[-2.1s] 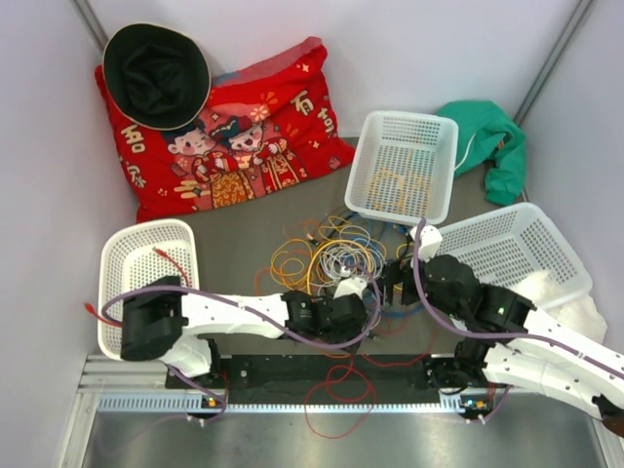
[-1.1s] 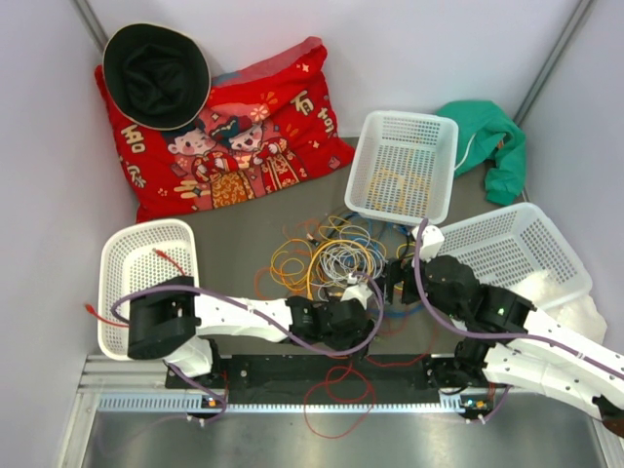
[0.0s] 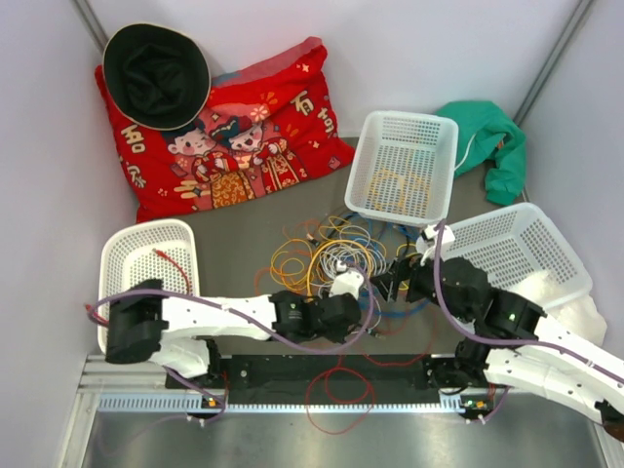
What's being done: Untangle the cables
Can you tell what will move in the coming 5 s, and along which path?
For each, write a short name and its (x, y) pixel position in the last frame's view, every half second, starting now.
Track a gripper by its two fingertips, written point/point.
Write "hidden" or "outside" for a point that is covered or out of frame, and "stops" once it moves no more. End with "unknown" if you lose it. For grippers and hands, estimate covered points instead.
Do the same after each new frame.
thin orange cable: (314, 308) (296, 271) (296, 244) (291, 221) (296, 218) (304, 220) (366, 222) (353, 222) (351, 230) (353, 228) (306, 231)
robot's left gripper: (346, 326)/(346, 326) (324, 227)/(324, 227) (329, 170)/(329, 170) (300, 119)/(300, 119) (307, 124)/(307, 124) (280, 152)/(280, 152) (251, 218)/(290, 220) (263, 215)/(295, 226) (319, 214)/(350, 241) (362, 213)/(362, 213) (315, 200)/(315, 200)
robot's right gripper: (372, 277)/(399, 268) (370, 281)/(396, 271) (355, 277)/(378, 263) (329, 259)/(352, 243) (283, 230)/(304, 215) (308, 209)/(308, 209) (355, 152)/(355, 152) (351, 178)/(351, 178) (350, 196)/(350, 196) (365, 203)/(365, 203) (357, 218)/(373, 207)

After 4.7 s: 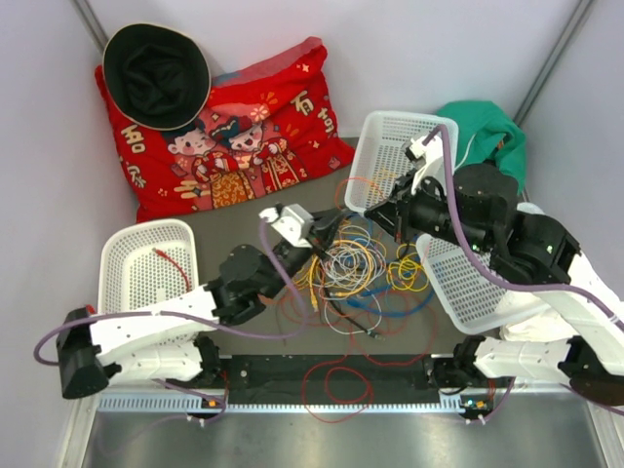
thin orange cable: (345, 228) (270, 233) (202, 237) (199, 229) (215, 212) (217, 202) (186, 229) (171, 259) (164, 258) (156, 261) (155, 284)
robot's left gripper: (346, 207)/(346, 207) (266, 187)/(266, 187) (158, 199)/(158, 199) (155, 203)/(155, 203) (187, 142)/(187, 142) (144, 171)/(144, 171) (104, 194)/(104, 194) (115, 231)/(115, 231) (96, 237)/(96, 237) (87, 232)/(87, 232) (104, 281)/(121, 256)
robot's right gripper: (366, 211)/(366, 211) (347, 229)/(378, 208) (339, 235)/(369, 215) (330, 242)/(360, 222) (330, 243)/(360, 224) (338, 243)/(368, 223) (334, 247)/(364, 226) (334, 248)/(363, 227) (336, 250)/(365, 229) (336, 251)/(366, 230) (338, 255)/(367, 234)

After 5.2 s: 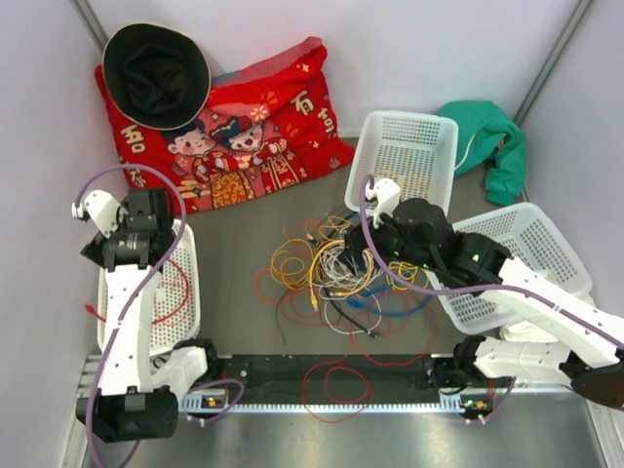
thin orange cable: (291, 267) (291, 267) (291, 267) (291, 267) (292, 265) (310, 229) (314, 214) (316, 213) (324, 219) (333, 213) (349, 208)
thin yellow cable: (298, 261) (298, 261) (298, 261) (299, 261) (304, 256) (309, 235) (310, 229) (310, 230) (309, 236) (306, 242) (306, 248)
thick black cable: (337, 291) (337, 291) (337, 291) (337, 290) (338, 285) (343, 277) stops
robot's left gripper: (113, 267)/(138, 235) (254, 250)/(285, 239) (293, 276)/(325, 275) (318, 271)/(343, 271) (326, 252)/(326, 252) (311, 183)/(311, 183) (316, 179)/(316, 179) (321, 181)/(321, 181) (328, 194)/(328, 194) (296, 195)/(318, 198) (265, 206)/(302, 206)
robot's right gripper: (340, 256)/(369, 235) (342, 264)/(372, 246) (351, 270)/(382, 254) (361, 270)/(393, 255) (368, 269)/(401, 255) (374, 257)/(407, 244) (346, 239)/(374, 222) (332, 212)/(358, 196) (333, 192)/(338, 189) (371, 180)/(371, 180) (404, 169)/(404, 169)

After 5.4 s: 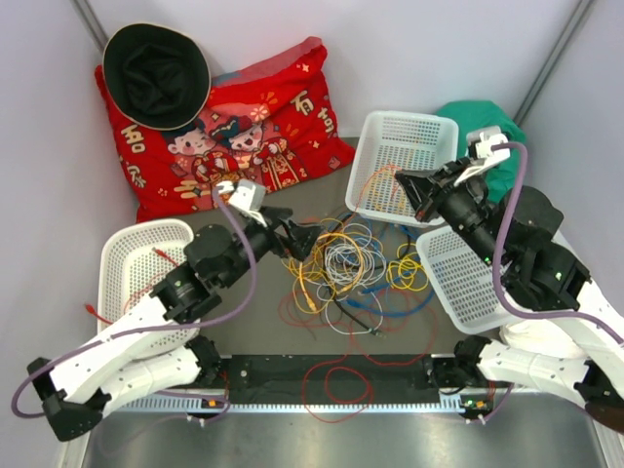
thin orange cable: (361, 205) (361, 203) (357, 205) (315, 198) (251, 189) (203, 190) (184, 198) (164, 213) (165, 255) (165, 271) (164, 276)
robot's left gripper: (294, 211)/(324, 224) (311, 221)/(338, 244) (338, 233)/(338, 233) (316, 194)/(316, 194) (211, 128)/(211, 128) (132, 151)/(132, 151) (124, 208)/(124, 208) (73, 180)/(73, 180) (81, 221)/(81, 221) (105, 267)/(106, 266) (138, 260)/(162, 229)
robot's right gripper: (399, 172)/(399, 172) (393, 172)/(393, 172) (389, 176)/(389, 176) (382, 190)/(406, 179) (371, 209)/(405, 196) (357, 218)/(389, 204) (346, 228)/(376, 215) (343, 234)/(373, 219) (342, 237)/(371, 222) (348, 244)/(376, 229) (344, 244)/(372, 230)

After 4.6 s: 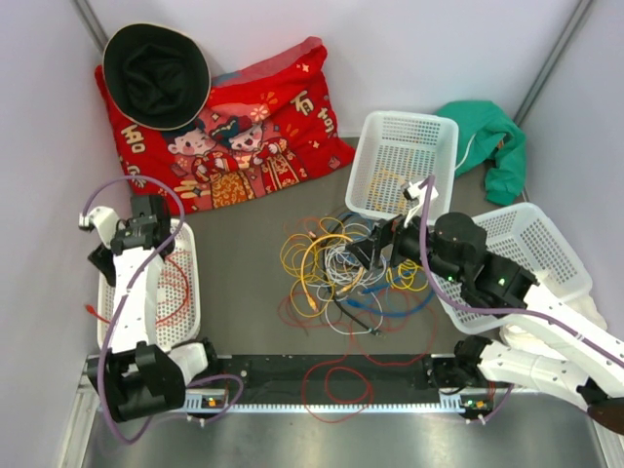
thick yellow network cable: (331, 267) (331, 267) (331, 267) (331, 263) (336, 245) (343, 230) (350, 242) (351, 240) (368, 207) (394, 160) (396, 192)
thick black cable: (343, 276) (343, 276) (343, 276) (340, 275) (332, 273) stops
robot's left gripper: (111, 285)/(127, 266) (176, 246)/(202, 221) (279, 268)/(311, 264) (293, 257)/(323, 254) (309, 249)/(309, 249) (322, 202)/(322, 202) (331, 224)/(331, 224) (328, 225)/(328, 225) (303, 226)/(320, 233) (293, 245)/(310, 249) (286, 256)/(305, 260)
robot's right gripper: (348, 244)/(376, 229) (343, 244)/(371, 230) (344, 249)/(374, 238) (352, 257)/(383, 247) (357, 255)/(389, 246) (372, 231)/(406, 221) (357, 220)/(389, 207) (365, 216)/(372, 213) (390, 180)/(390, 180) (419, 144)/(419, 144) (397, 144)/(432, 151)

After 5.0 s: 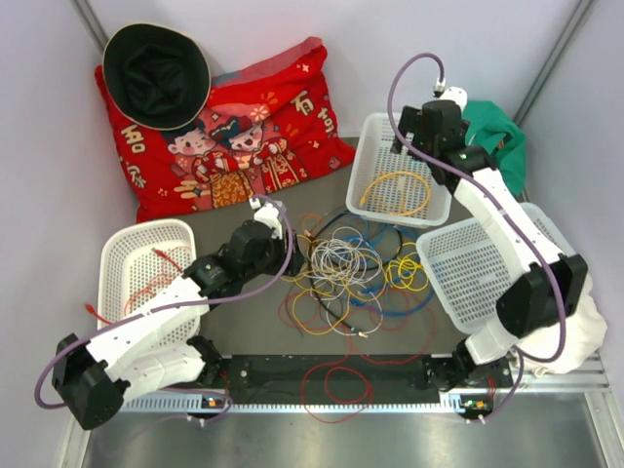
thin yellow cable: (300, 261) (300, 261) (300, 261) (300, 261) (301, 258) (304, 226) (320, 194) (336, 157) (345, 146) (347, 151) (318, 135)
robot's left gripper: (285, 256)/(305, 259) (292, 274)/(310, 275) (281, 282)/(301, 279) (287, 279)/(298, 276) (288, 281)/(288, 281) (289, 198)/(289, 198) (305, 182)/(305, 182) (308, 123)/(308, 123) (326, 125)/(326, 125) (327, 134)/(327, 134) (265, 152)/(281, 146)
robot's right gripper: (398, 141)/(433, 148) (370, 245)/(402, 241) (346, 269)/(376, 259) (355, 259)/(386, 249) (359, 263)/(391, 254) (357, 258)/(386, 248) (342, 239)/(367, 224) (343, 222)/(372, 207) (319, 210)/(348, 190) (309, 181)/(317, 177) (350, 161)/(350, 161)

